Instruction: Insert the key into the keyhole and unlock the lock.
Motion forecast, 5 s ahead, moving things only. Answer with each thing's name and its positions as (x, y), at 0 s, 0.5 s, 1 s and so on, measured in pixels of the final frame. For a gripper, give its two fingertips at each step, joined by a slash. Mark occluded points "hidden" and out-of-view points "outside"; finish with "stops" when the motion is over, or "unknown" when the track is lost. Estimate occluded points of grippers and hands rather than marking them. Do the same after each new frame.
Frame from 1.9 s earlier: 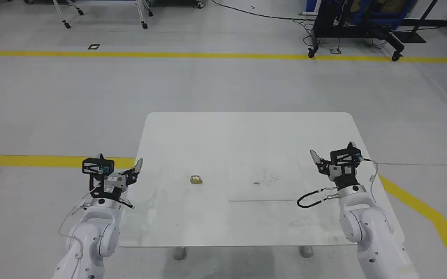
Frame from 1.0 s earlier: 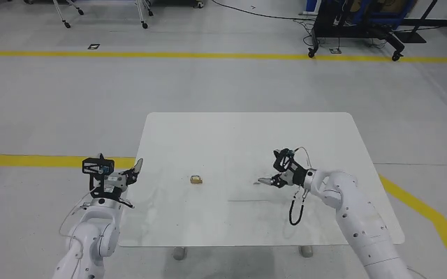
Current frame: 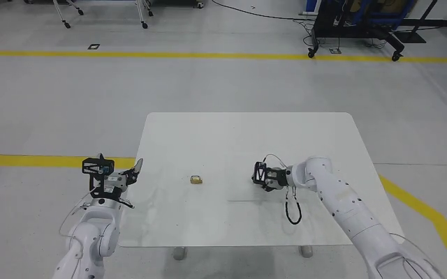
robot's left gripper: (101, 155)/(146, 160) (101, 155)/(146, 160) (101, 155)/(146, 160) (150, 143)/(190, 166) (221, 137)/(238, 173) (223, 148)/(237, 181) (221, 143)/(239, 174) (218, 132)/(243, 163) (210, 136)/(223, 171) (225, 141)/(232, 170) (225, 141)/(233, 171)
robot's right gripper: (253, 184)/(253, 180) (253, 181)/(253, 181) (253, 178)/(253, 178) (253, 178)/(253, 178) (253, 178)/(253, 178) (253, 178)/(253, 177) (265, 168)/(265, 168) (261, 160)/(261, 159) (263, 140)/(263, 140) stops

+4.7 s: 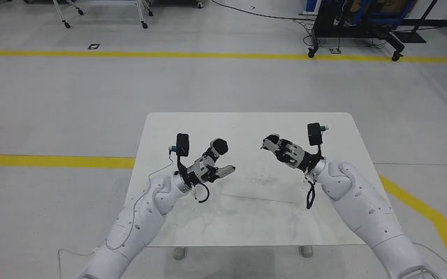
small silver key: (263, 146) (261, 147) (259, 148) (255, 149) (254, 150) (254, 149) (254, 148) (254, 147) (258, 155) (261, 162) (261, 164)
robot's left gripper: (225, 141)/(233, 171) (227, 143)/(235, 172) (245, 147)/(247, 163) (250, 144)/(253, 155) (252, 146)/(255, 152) (255, 150)/(255, 151) (253, 147)/(253, 147) (251, 146)/(252, 146) (257, 154)/(257, 155) (258, 161)/(258, 161) (260, 163)/(260, 163)
robot's right gripper: (263, 141)/(263, 140) (263, 139)/(263, 139) (266, 136)/(267, 136) (255, 142)/(255, 142) (254, 142)/(254, 142) (253, 144)/(253, 143) (253, 145)/(254, 143) (257, 145)/(258, 142) (265, 155)/(266, 147) (263, 162)/(263, 160) (263, 163)/(263, 162)

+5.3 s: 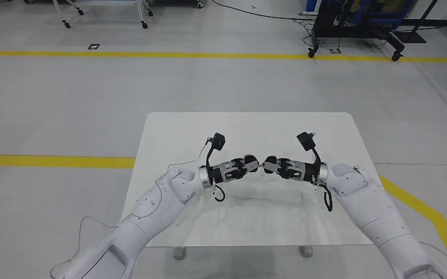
small silver key: (261, 165) (272, 151) (282, 137) (284, 135) (284, 135) (284, 135) (284, 135) (284, 135) (284, 135) (284, 135) (282, 125)
brass padlock: hidden hidden (196, 179) (196, 179) (196, 179) (196, 179) (196, 180) (196, 182) (199, 180) (203, 178) (208, 166)
robot's left gripper: (259, 162)/(259, 163) (248, 145)/(252, 156) (178, 151)/(196, 190) (177, 159)/(194, 199) (188, 159)/(194, 195) (197, 174)/(199, 186) (197, 180)/(197, 181) (196, 182)/(196, 183) (197, 181)/(198, 184) (203, 176)/(203, 176) (211, 170)/(211, 170)
robot's right gripper: (262, 165)/(262, 165) (271, 153)/(271, 153) (288, 135)/(288, 135) (288, 134)/(288, 134) (288, 134)/(288, 134) (288, 134)/(288, 134) (288, 134)/(288, 134) (288, 134)/(288, 134) (288, 134)/(288, 134) (288, 134)/(288, 134) (287, 130)/(287, 130)

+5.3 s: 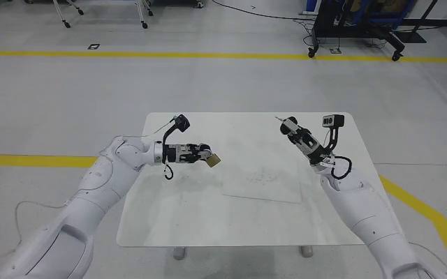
small silver key: (280, 119) (277, 116) (275, 114) (278, 117) (281, 121) (271, 136) (259, 153) (253, 164) (250, 169) stops
brass padlock: (212, 159) (226, 165) (217, 139) (226, 143) (235, 146) (239, 150) (242, 157) (243, 158) stops
robot's left gripper: (213, 154)/(213, 155) (227, 159)/(227, 159) (226, 133)/(226, 133) (232, 133)/(232, 133) (241, 143)/(241, 143) (241, 141)/(241, 140) (249, 154)/(249, 154) (248, 156)/(248, 156) stops
robot's right gripper: (284, 120)/(284, 120) (281, 117)/(281, 117) (279, 114)/(279, 114) (279, 114)/(279, 114) (285, 122)/(285, 122) (285, 122)/(285, 122) (262, 152)/(263, 152) (254, 167)/(254, 167) (252, 172)/(252, 172) (247, 175)/(247, 175) (248, 171)/(248, 170)

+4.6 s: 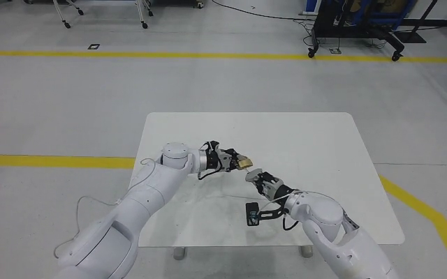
small silver key: (247, 171) (249, 169) (251, 167) (249, 165) (249, 165) (248, 165) (247, 166) (243, 167) (240, 167) (247, 159) (246, 157)
brass padlock: (244, 162) (243, 161) (243, 160) (242, 157) (242, 157) (242, 158) (241, 158) (240, 158) (240, 158) (240, 151) (240, 149)
robot's left gripper: (249, 160)/(249, 159) (248, 158)/(248, 158) (247, 157)/(247, 156) (246, 153)/(246, 152) (246, 153)/(246, 153) (246, 154)/(246, 154) (246, 154)/(246, 154) (246, 154)/(246, 154) (246, 154)/(246, 154) (244, 148)/(244, 148) (242, 142)/(242, 142)
robot's right gripper: (248, 174)/(248, 174) (249, 170)/(249, 170) (252, 168)/(252, 167) (252, 167)/(252, 167) (251, 165)/(251, 165) (252, 166)/(252, 166) (248, 168)/(248, 168) (244, 169)/(244, 169) (242, 169)/(242, 168) (249, 161)/(249, 160) (249, 158)/(249, 158)

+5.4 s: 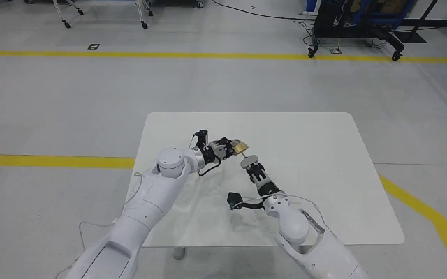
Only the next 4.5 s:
robot's left gripper: (241, 142)/(241, 142) (242, 142)/(242, 142) (242, 143)/(242, 143) (243, 144)/(243, 144) (244, 146)/(244, 146) (247, 152)/(247, 152) (248, 153)/(248, 153) (246, 151)/(246, 151) (244, 146)/(244, 146) (243, 144)/(243, 144)
robot's right gripper: (246, 158)/(246, 157) (247, 156)/(247, 156) (245, 159)/(245, 159) (245, 162)/(245, 162) (245, 161)/(245, 161) (244, 160)/(244, 160) (248, 161)/(246, 157) (256, 173)/(249, 150) (255, 169)/(254, 147) (253, 155)/(253, 155)

